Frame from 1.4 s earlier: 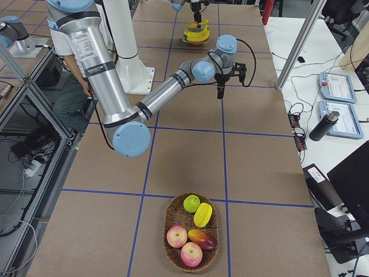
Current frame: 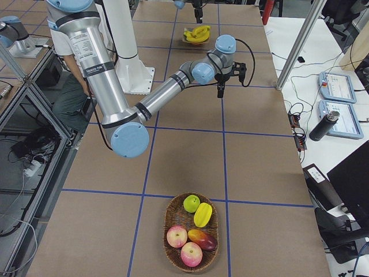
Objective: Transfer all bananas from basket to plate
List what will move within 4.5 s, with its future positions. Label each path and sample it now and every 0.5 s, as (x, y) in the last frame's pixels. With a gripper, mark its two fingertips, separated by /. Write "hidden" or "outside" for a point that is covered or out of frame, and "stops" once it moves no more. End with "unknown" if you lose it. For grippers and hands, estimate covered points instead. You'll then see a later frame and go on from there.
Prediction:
robot's left gripper: (199, 22)/(201, 22) (205, 7)/(206, 6) outside/(212, 3) outside/(214, 2) outside outside outside/(207, 1) stops
robot's right gripper: (221, 83)/(220, 98) (229, 100)/(227, 115) (226, 126)/(224, 142) (212, 150)/(211, 167) (206, 156)/(205, 175) (203, 155)/(204, 173) stops

